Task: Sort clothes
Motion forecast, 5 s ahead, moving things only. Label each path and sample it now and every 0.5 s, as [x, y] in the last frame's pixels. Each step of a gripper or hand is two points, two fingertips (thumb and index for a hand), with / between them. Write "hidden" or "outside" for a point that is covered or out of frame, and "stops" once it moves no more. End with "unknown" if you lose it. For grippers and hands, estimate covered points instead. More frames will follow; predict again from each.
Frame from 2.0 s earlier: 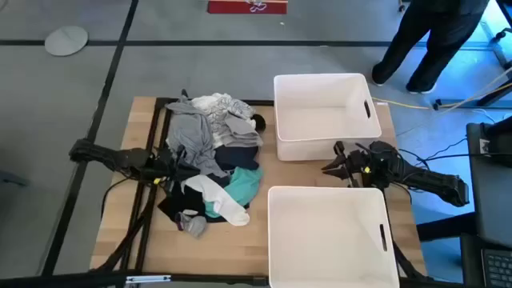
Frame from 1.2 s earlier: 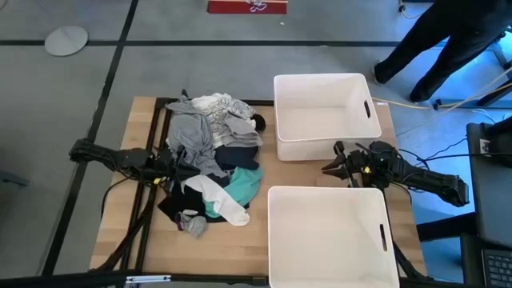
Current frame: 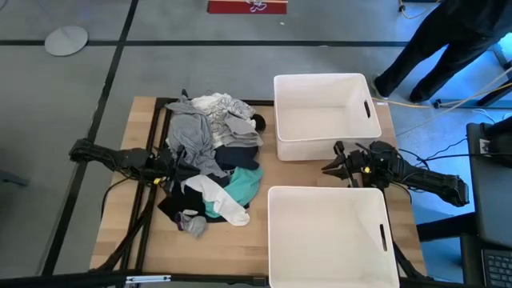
hand on the right: outside outside outside outside outside outside [200, 16]/[205, 21] [116, 47]/[121, 53] [71, 113]/[77, 120] [41, 182]/[48, 190] outside
robot's left gripper: [201, 172]/[200, 173] [199, 167]/[198, 168] [186, 151]/[186, 153] [192, 147]/[192, 149] [192, 139]/[193, 140] [199, 130]/[200, 132] [191, 113]/[197, 122] [180, 128]/[190, 137] [177, 144]/[188, 151] [189, 147]/[199, 153] [198, 142]/[199, 143]
robot's right gripper: [322, 172]/[322, 170] [322, 170]/[322, 168] [323, 169]/[322, 166] [332, 171]/[331, 169] [344, 152]/[343, 150] [343, 140]/[342, 138] [340, 142]/[339, 140] [337, 144]/[337, 141] stops

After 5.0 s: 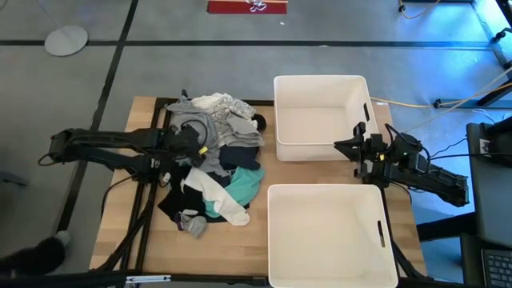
gray shirt: [196, 136] [213, 128] [238, 102] [267, 87] [293, 78] [304, 94] [302, 107] [299, 120] stops
robot's left gripper: [198, 142]/[199, 143] [204, 112]/[206, 114] [226, 86]/[229, 89] [257, 72]/[259, 76] [284, 49]/[286, 54] [302, 69]/[304, 73] [296, 88]/[298, 94] [283, 90]/[287, 104] [258, 96]/[263, 110] [237, 125]/[241, 139] [200, 153]/[207, 165]

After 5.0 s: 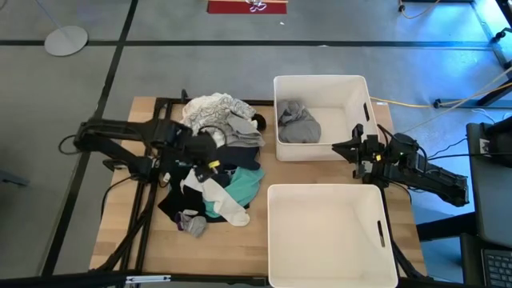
white sock: [217, 198] [217, 198] [217, 198] [223, 188] [230, 178] [237, 168] [245, 158] [251, 149] [250, 147] [252, 143] [253, 139]
black garment: [182, 200] [182, 200] [182, 200] [191, 192] [200, 184] [209, 176] [218, 168] [225, 162] stops
robot's left gripper: [200, 153]/[207, 165] [191, 165]/[198, 176] [195, 171]/[199, 178] [201, 174]/[201, 174] [218, 164]/[218, 165] [228, 140]/[229, 141] [236, 134]/[236, 135] [242, 131]/[242, 132] stops
robot's right gripper: [332, 148]/[332, 146] [332, 147]/[332, 144] [332, 147]/[332, 144] [332, 146]/[332, 144] [332, 146]/[332, 143] [332, 146]/[333, 143] [340, 139]/[340, 136] [315, 134]/[315, 132] [272, 144]/[270, 134] [254, 155]/[253, 142] [249, 149]/[249, 148]

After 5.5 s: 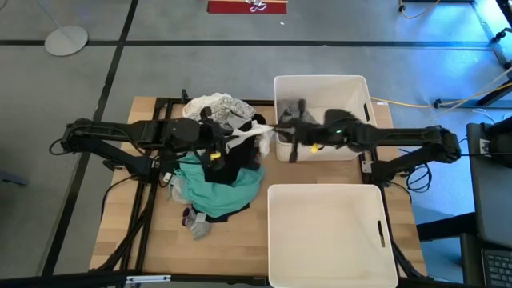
white sock: [254, 135] [285, 116] [314, 105] [316, 110] [316, 118] [315, 132] [322, 136] stops
black garment: [229, 159] [232, 156] [247, 161] [261, 174] stops
robot's left gripper: [237, 133]/[237, 134] [235, 135]/[235, 136] [234, 136]/[234, 137] [234, 136]/[234, 137] [234, 136]/[234, 137] [234, 134]/[234, 136] [225, 126]/[229, 134] [206, 116]/[214, 125] [196, 122]/[204, 129] [203, 130]/[209, 138] [201, 129]/[207, 136]
robot's right gripper: [269, 125]/[269, 124] [303, 100]/[303, 100] [323, 86]/[323, 85] [329, 90]/[329, 90] [320, 107]/[327, 97] [326, 110]/[335, 99] [323, 115]/[330, 104] stops

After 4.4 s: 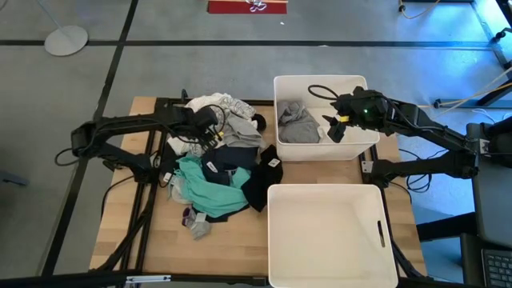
gray and white patterned garment: [218, 123] [218, 123] [218, 123] [218, 123] [224, 125] [229, 127] [233, 132] [233, 142] [234, 141] [242, 136] [249, 130]
small light gray garment: [242, 132] [242, 132] [242, 132] [242, 132] [245, 134] [249, 137] [252, 141] [250, 146] [251, 150] [252, 156] [254, 162]
robot's left gripper: [201, 129]/[208, 136] [200, 128]/[207, 136] [203, 129]/[208, 135] [203, 129]/[204, 129] [208, 106]/[208, 106] [220, 98]/[220, 99] [230, 115]/[230, 116] [233, 127]/[233, 128] [238, 131]/[238, 133] [241, 132]/[241, 134] [240, 122]/[240, 131]
robot's right gripper: [323, 115]/[330, 104] [323, 115]/[330, 104] [323, 115]/[330, 104] [323, 115]/[330, 104] [323, 115]/[330, 104] [310, 110]/[317, 98] [272, 121]/[273, 107] [254, 139]/[252, 123] [241, 143]/[240, 123] [232, 143]/[231, 131] [239, 131]/[239, 127]

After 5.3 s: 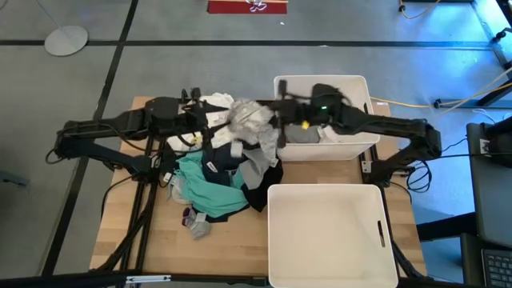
gray and white patterned garment: [254, 127] [282, 118] [310, 109] [328, 109] [325, 119] [319, 122] stops
robot's left gripper: [228, 109]/[231, 120] [220, 118]/[223, 128] [217, 128]/[220, 137] [220, 133]/[224, 142] [222, 134]/[225, 143] [223, 137]/[225, 146] [214, 133]/[218, 141] [213, 137]/[217, 145] [197, 113]/[204, 119] [195, 121]/[202, 127] [197, 123]/[203, 129]
robot's right gripper: [251, 114]/[251, 112] [295, 70]/[297, 68] [319, 64]/[320, 62] [332, 88]/[333, 86] [328, 102]/[331, 97] [329, 108]/[337, 96] stops

